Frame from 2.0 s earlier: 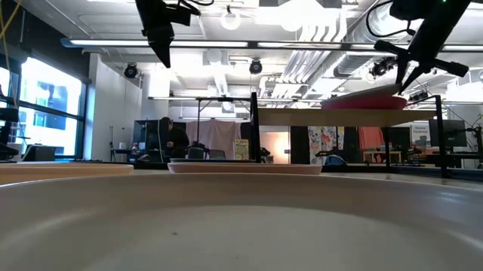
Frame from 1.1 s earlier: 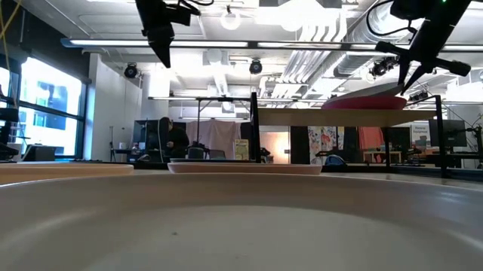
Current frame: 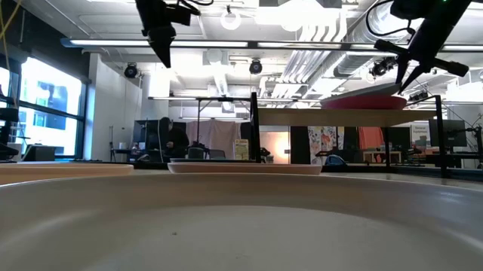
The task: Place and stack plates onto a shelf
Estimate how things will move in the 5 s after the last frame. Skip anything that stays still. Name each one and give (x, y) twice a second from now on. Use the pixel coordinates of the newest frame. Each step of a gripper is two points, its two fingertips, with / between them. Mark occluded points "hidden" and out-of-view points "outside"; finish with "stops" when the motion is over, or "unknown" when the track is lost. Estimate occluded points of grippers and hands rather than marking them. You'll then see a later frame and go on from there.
robot's left gripper: (168, 65)/(169, 67) (168, 65)/(169, 67) (168, 65)/(169, 67) (168, 65)/(169, 67) (168, 65)/(169, 67) (168, 65)/(169, 67) (168, 65)/(169, 67) (168, 66)/(169, 67) (173, 64)/(175, 65) (176, 63)/(179, 64) (165, 69)/(169, 69)
robot's right gripper: (395, 93)/(395, 93) (394, 93)/(394, 93) (394, 93)/(394, 93) (397, 94)/(397, 94) (390, 91)/(402, 96) (385, 74)/(400, 84) (374, 52)/(385, 66) (364, 37)/(374, 54) (344, 41)/(354, 59) (335, 81)/(350, 96) (317, 101)/(333, 117)

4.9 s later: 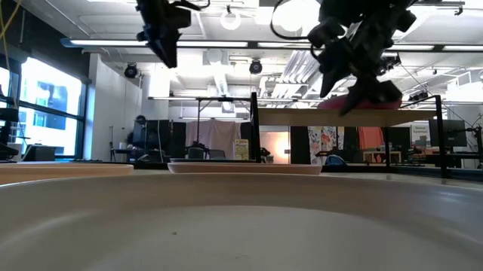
pale pink plate: (244, 169) (244, 169) (244, 169) (246, 169) (249, 169) (252, 169) (273, 125) (293, 81) (312, 47) (332, 49) (345, 57)
robot's left gripper: (171, 68)/(175, 67) (160, 71)/(163, 70) (153, 81)/(156, 80) stops
robot's right gripper: (323, 99)/(339, 114) (306, 124)/(323, 139) (301, 150)/(319, 163) (296, 163)/(314, 176) (302, 173)/(312, 179) (308, 176)/(309, 176) (311, 142)/(311, 142) (330, 94)/(330, 94) (350, 68)/(350, 68) (367, 61)/(367, 61) (382, 58)/(382, 58)

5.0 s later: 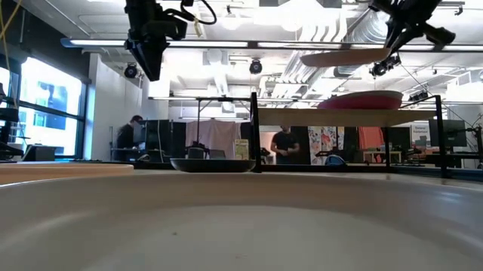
pale pink plate: (345, 57) (350, 74) (357, 82) (360, 88) (362, 93) (362, 96) stops
robot's left gripper: (154, 81)/(157, 81) (154, 81)/(156, 81) (154, 81)/(156, 81) (154, 81)/(156, 81) (154, 81)/(156, 81) (154, 81)/(156, 81) (154, 81)/(156, 81) (154, 81)/(156, 81) (154, 81)/(156, 81) (154, 81)/(156, 81) (138, 87)/(139, 86)
robot's right gripper: (382, 58)/(382, 58) (394, 73)/(394, 73) (397, 75)/(397, 75) (394, 83)/(394, 83) (394, 83)/(399, 83) (386, 78)/(396, 81) (355, 70)/(365, 74) (330, 90)/(340, 93) (331, 99)/(340, 102) (342, 103)/(352, 105) (327, 89)/(338, 93)

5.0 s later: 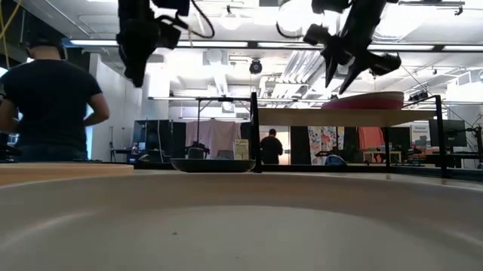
dark green plate: (213, 165) (213, 165) (213, 165) (213, 165) (213, 165) (213, 165) (210, 163) (202, 159) (193, 155) (197, 133) (203, 106)
robot's left gripper: (138, 87)/(139, 86) (101, 110)/(101, 110) (173, 106)/(170, 105) (187, 130)/(183, 131) (187, 156)/(182, 159) (190, 160)/(185, 164) (189, 166)/(184, 169) (186, 170)/(185, 171) (177, 159)/(177, 159) (167, 115)/(167, 115) (148, 79)/(148, 79)
robot's right gripper: (327, 89)/(338, 93) (328, 74)/(340, 81) (340, 64)/(350, 72) (341, 64)/(351, 72) (339, 66)/(348, 73) (339, 66)/(349, 73) (338, 66)/(349, 74) (337, 67)/(347, 74) (334, 67)/(345, 74) (331, 68)/(342, 75) (327, 67)/(338, 74)

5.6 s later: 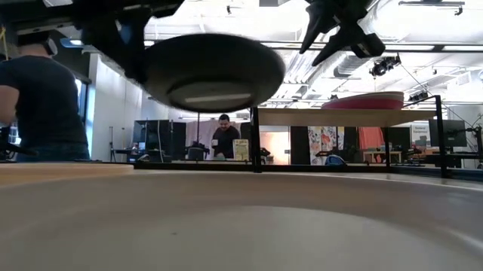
dark green plate: (211, 73) (229, 68) (248, 64) (261, 62) (263, 70) (275, 81) (287, 64) (295, 56) (309, 57) (327, 63) (348, 72)
robot's left gripper: (148, 83)/(148, 83) (195, 67)/(195, 68) (195, 69)/(195, 69) (201, 68)/(200, 69) (205, 72)/(198, 75) (198, 75)/(189, 78) (157, 78)/(150, 84) (144, 56)/(140, 62) (126, 35)/(125, 37) (117, 30)/(117, 31) (117, 29)/(117, 31)
robot's right gripper: (302, 57)/(312, 66) (303, 71)/(313, 79) (312, 82)/(317, 85) (314, 86)/(314, 86) (313, 89)/(313, 89) (322, 91)/(322, 91) (320, 64)/(320, 64) (329, 58)/(329, 58) (348, 54)/(348, 54) (363, 61)/(363, 61) (392, 66)/(392, 66)

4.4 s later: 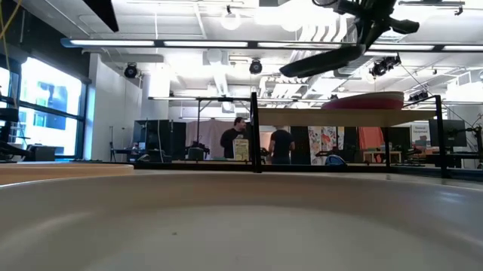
dark green plate: (322, 62) (346, 69) (355, 85) (357, 90) (359, 92) stops
robot's right gripper: (359, 56)/(359, 56) (384, 64)/(384, 64) (392, 81)/(392, 81) (394, 87)/(394, 87) (396, 88)/(396, 88) (398, 88)/(398, 88) stops

